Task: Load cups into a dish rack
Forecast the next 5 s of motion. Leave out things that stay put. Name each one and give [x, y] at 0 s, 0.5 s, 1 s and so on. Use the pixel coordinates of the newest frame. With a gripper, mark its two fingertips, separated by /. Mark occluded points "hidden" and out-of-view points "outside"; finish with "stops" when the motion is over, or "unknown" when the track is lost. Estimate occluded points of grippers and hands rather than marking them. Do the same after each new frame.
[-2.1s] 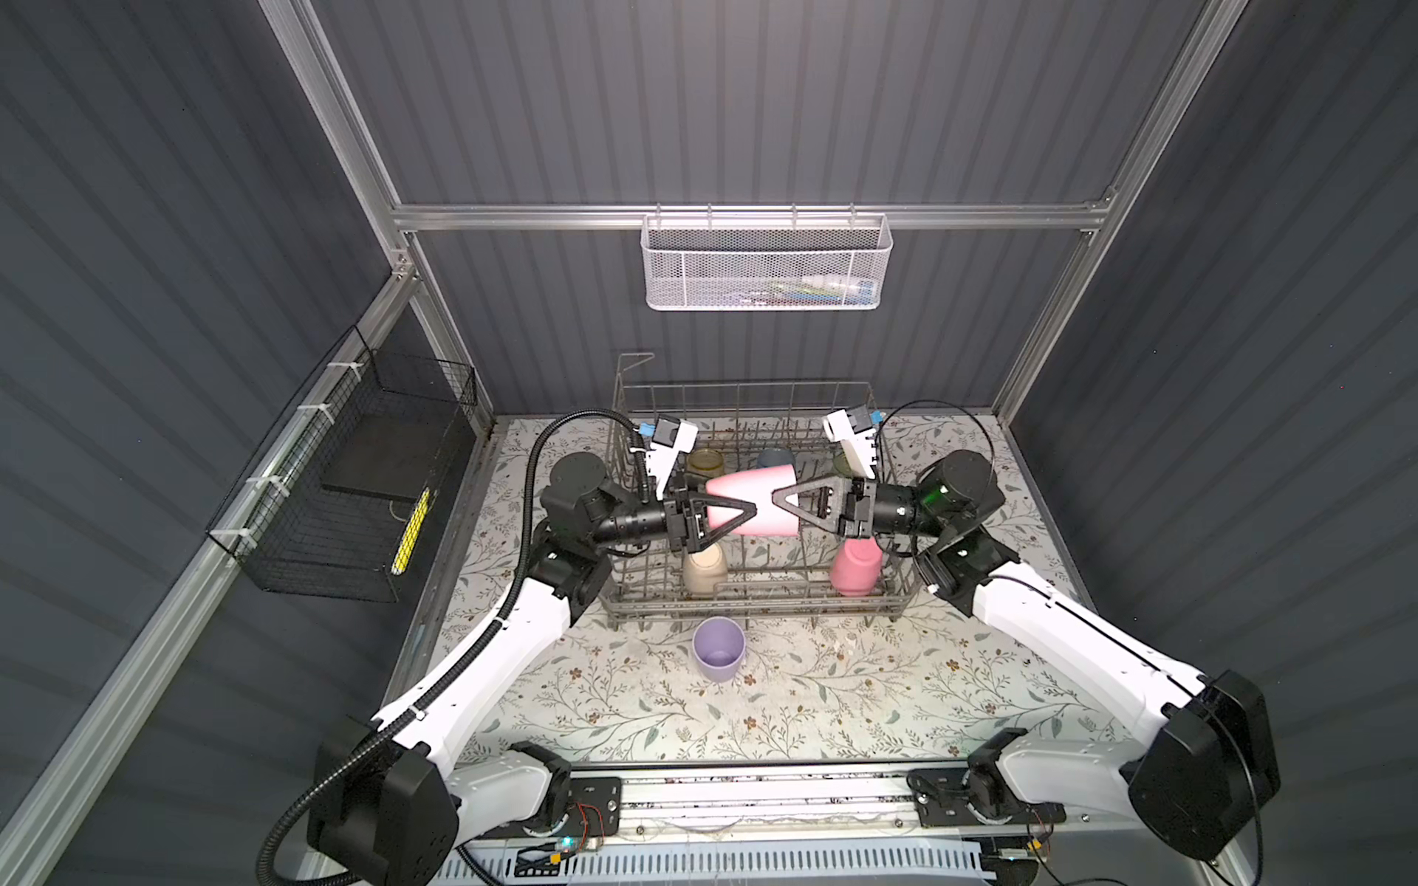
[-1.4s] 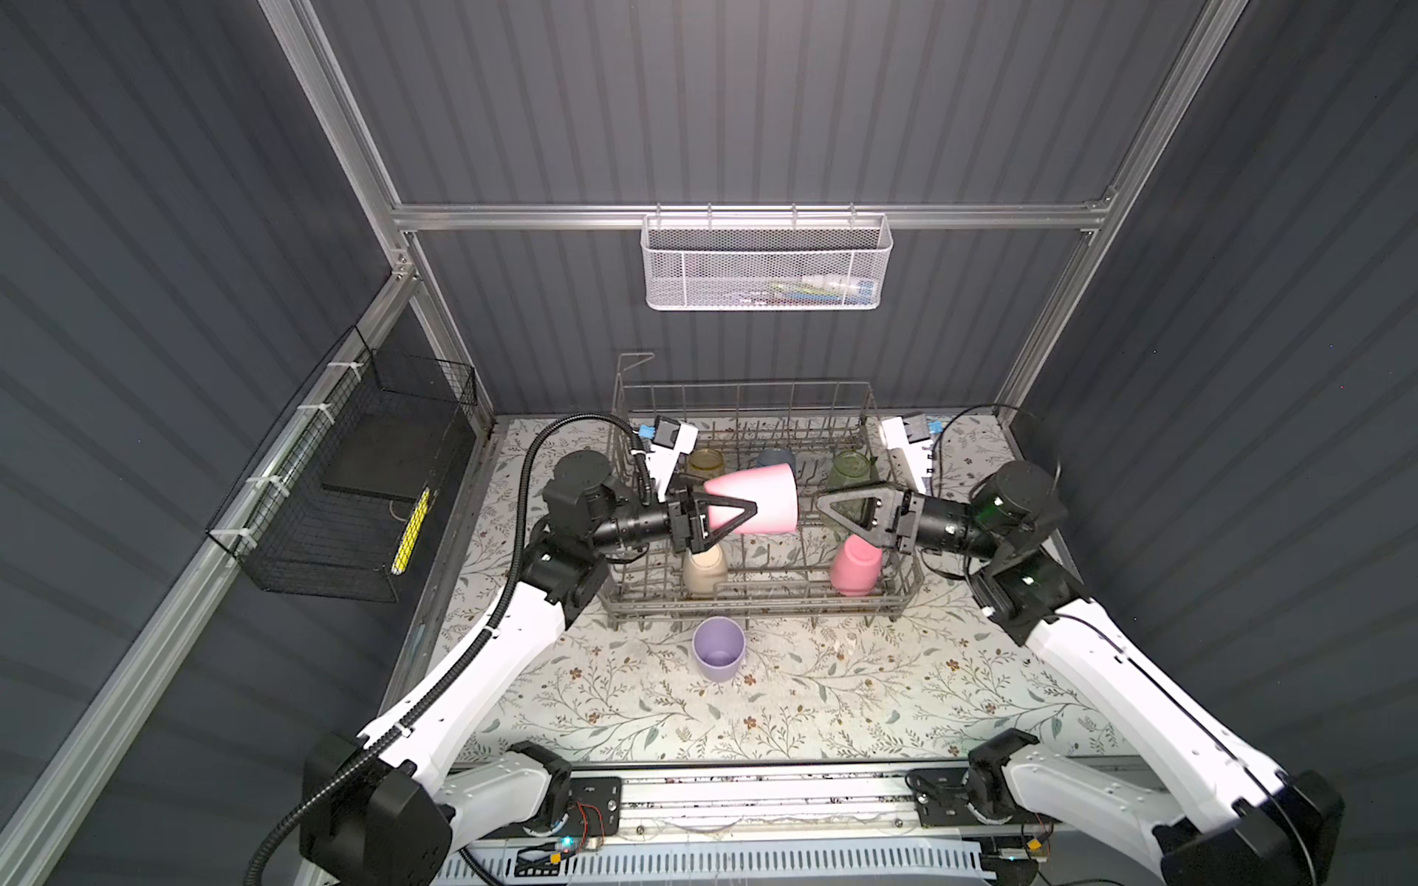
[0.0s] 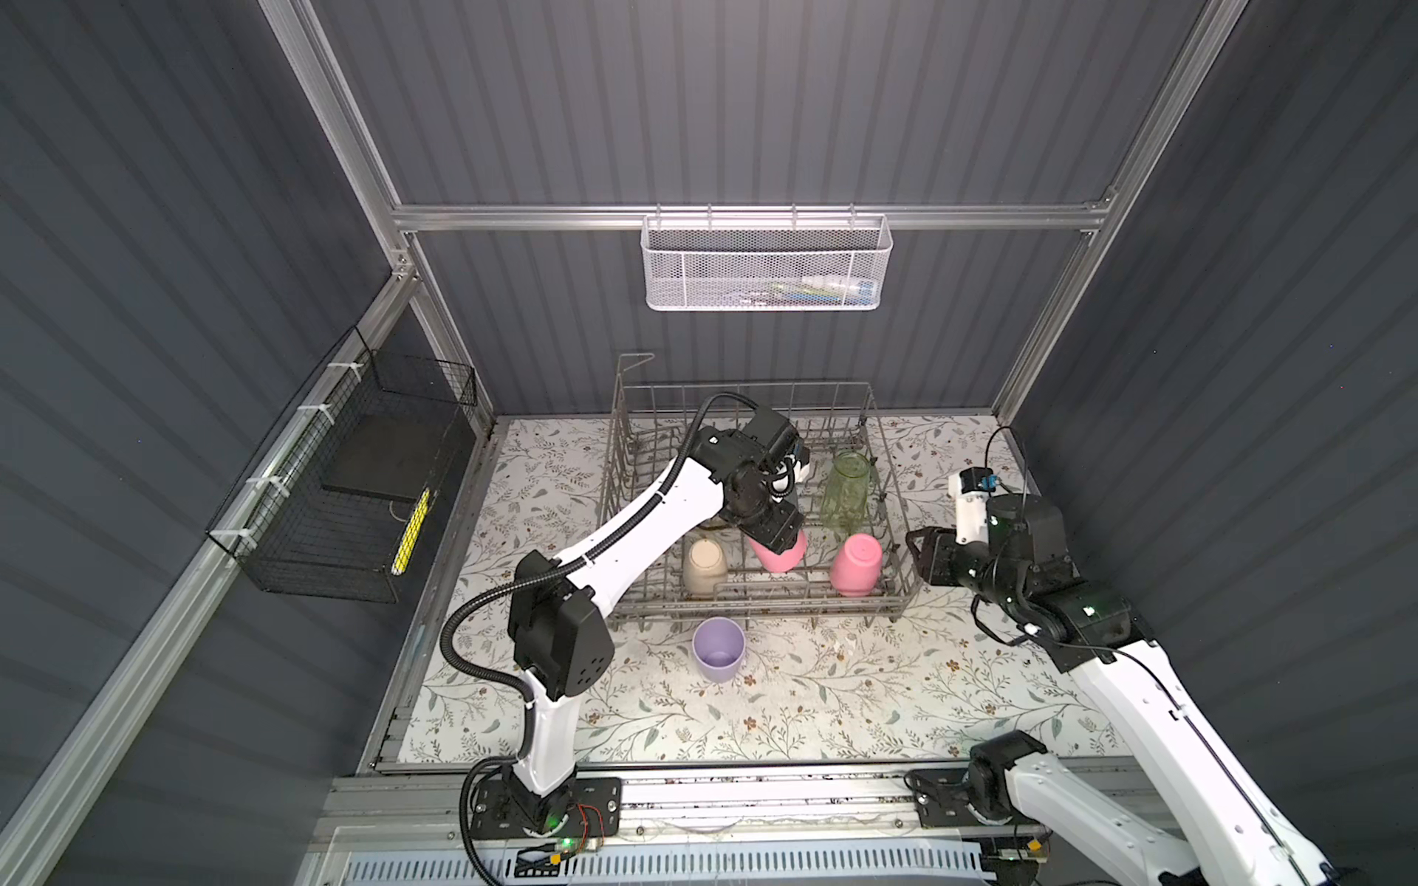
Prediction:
left gripper: [784, 552]/[769, 536] [788, 557]/[769, 541] [793, 569]/[771, 552] [795, 576]/[771, 556] [799, 579]/[771, 560] [802, 556]/[771, 541] [786, 459]/[765, 452] [694, 452]/[689, 487] [686, 461]/[683, 495] stops
right gripper: [906, 536]/[913, 560] [903, 534]/[910, 558] [900, 536]/[906, 558] [900, 538]/[906, 560] [902, 538]/[909, 560] [899, 541]/[906, 563] [856, 566]/[866, 585] [747, 638]/[751, 656] [719, 655]/[724, 672] stops

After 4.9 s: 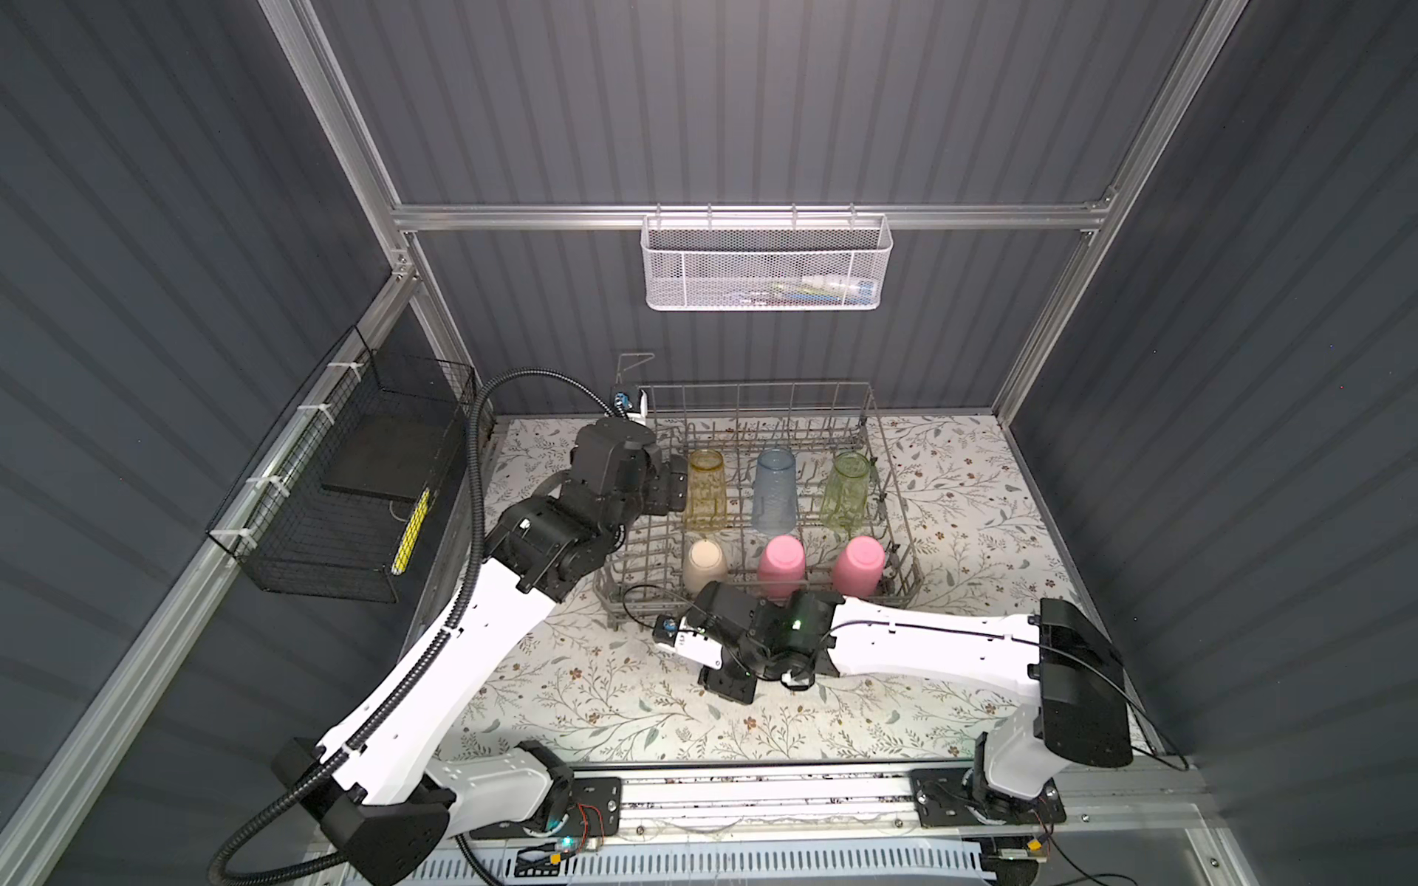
purple cup: hidden hidden hidden [718, 614] [757, 550] [762, 512] [758, 488] stops
left gripper: [687, 465]/[682, 498] [691, 465]/[687, 498] [691, 465]/[687, 498] [691, 465]/[687, 498] [709, 456]/[701, 482] [726, 465]/[719, 484] [741, 478]/[737, 491] [758, 487]/[753, 496] stops
right gripper: [711, 658]/[716, 673] [713, 660]/[716, 671] [713, 662]/[716, 669] [724, 631]/[729, 638] [775, 556]/[779, 562] [785, 509]/[790, 516] [784, 480]/[789, 487] stops

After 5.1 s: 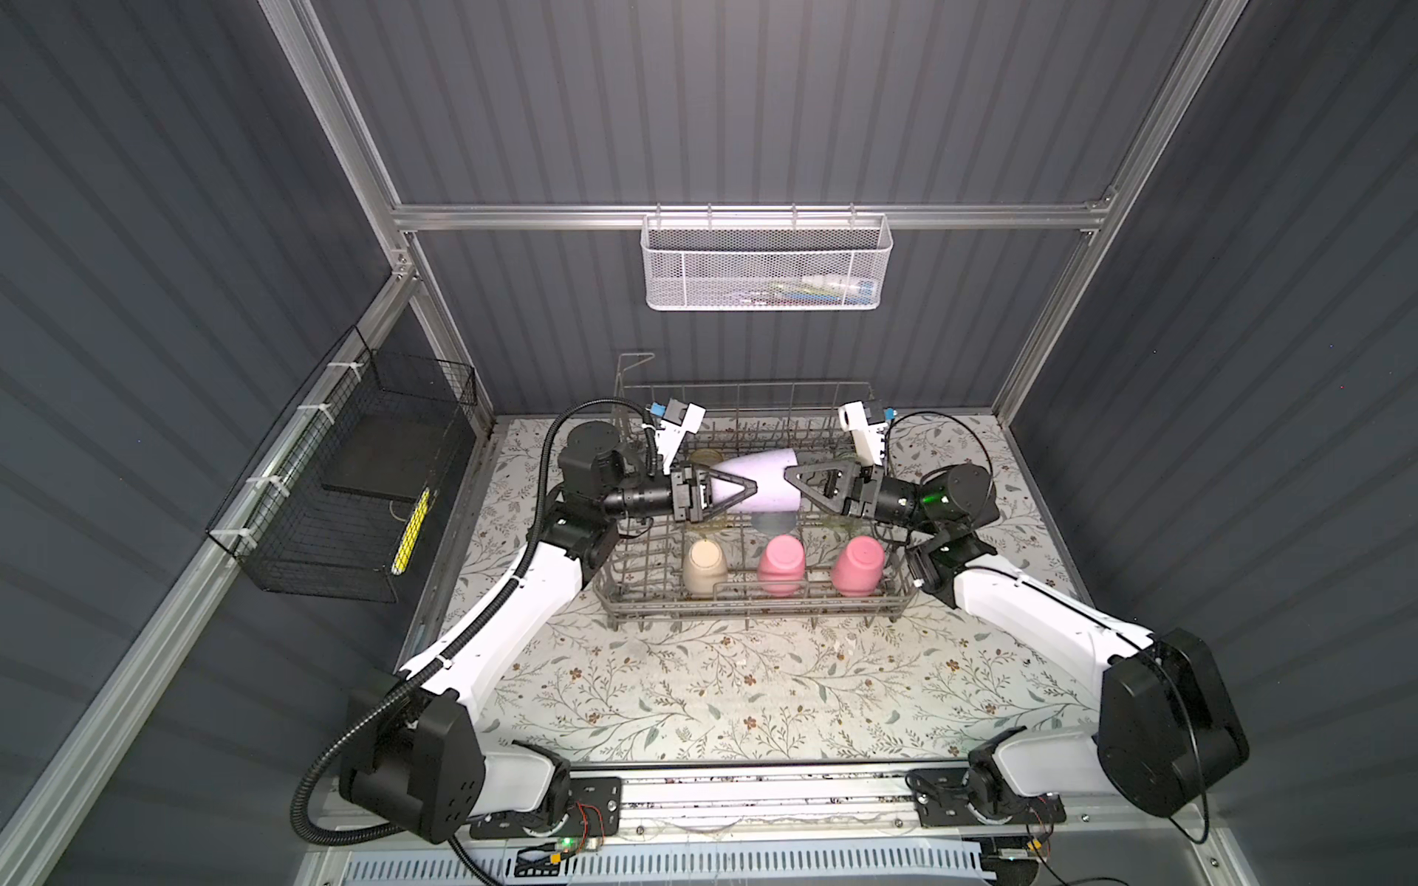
purple cup: [758, 483] [758, 481] [746, 465] [708, 445] [665, 477] [657, 487] [660, 500] [654, 507] [651, 510] stops
left gripper: [758, 487]/[753, 496] [758, 485]/[753, 494] [748, 470]/[744, 480] [716, 446]/[710, 461] [677, 472]/[663, 488] [675, 490]/[650, 492] [678, 506]/[651, 496] [676, 513]/[645, 500] [673, 517]/[642, 504] stops
right gripper: [782, 472]/[789, 481] [787, 470]/[793, 483] [820, 471]/[828, 489] [857, 489]/[865, 507] [870, 510]/[881, 530] [874, 515]/[883, 535] [877, 520]/[886, 540] stops

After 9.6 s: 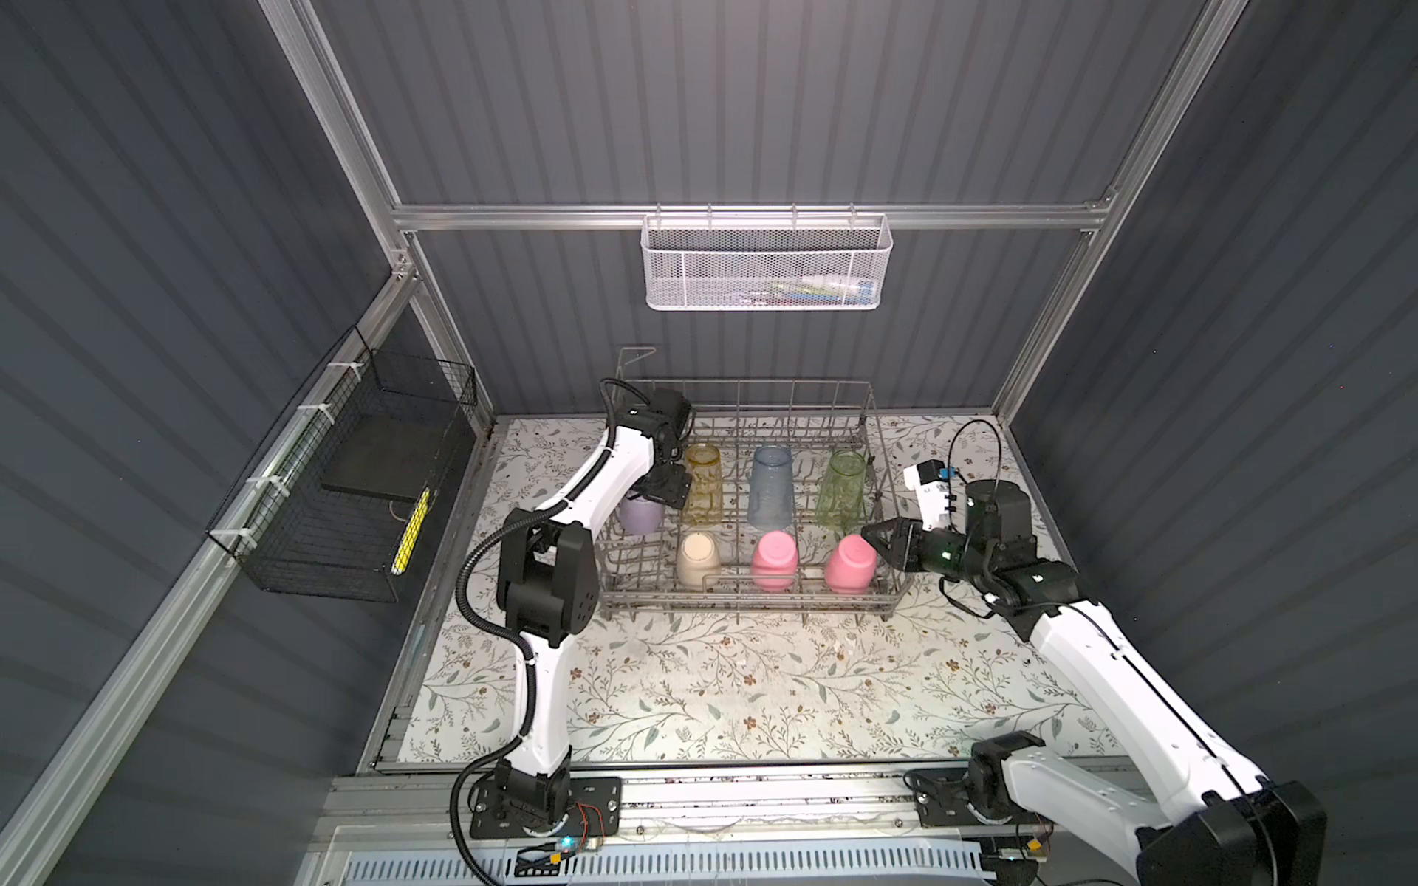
left gripper: [676, 505]/[627, 487] [677, 503]/[627, 485] [677, 502]/[627, 482] [678, 501]/[627, 481] [679, 501]/[627, 481] [680, 501]/[627, 481] [682, 497]/[627, 479] [672, 481]/[627, 467] [667, 468]/[631, 456] [675, 470]/[639, 455] [681, 476]/[647, 459]

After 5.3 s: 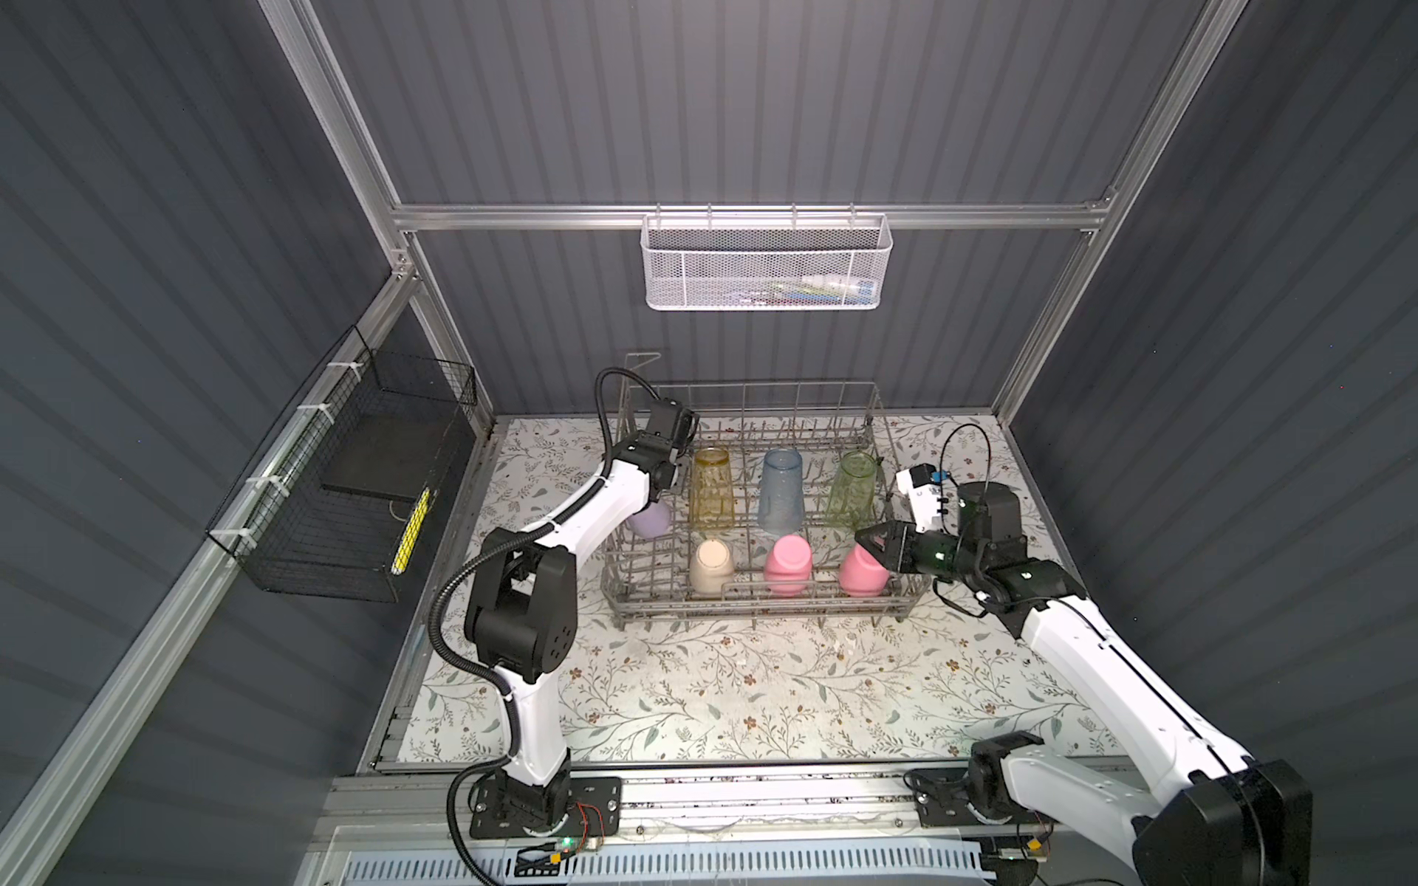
left gripper: [682, 476]/[649, 459] [692, 484]/[659, 466] [703, 489]/[669, 472] [713, 474]/[678, 463] [690, 443]/[674, 460] [631, 459]/[626, 490] [563, 508]/[558, 533] [582, 541]/[582, 565] [595, 542]/[595, 567] stops
right gripper: [853, 529]/[864, 547] [853, 531]/[864, 547] [853, 532]/[864, 547] [855, 530]/[866, 547] [878, 522]/[887, 543] [932, 523]/[935, 547] [993, 535]/[985, 560] [998, 537]/[986, 562] [988, 542]/[973, 569] [972, 541]/[962, 567] [962, 536]/[953, 565]

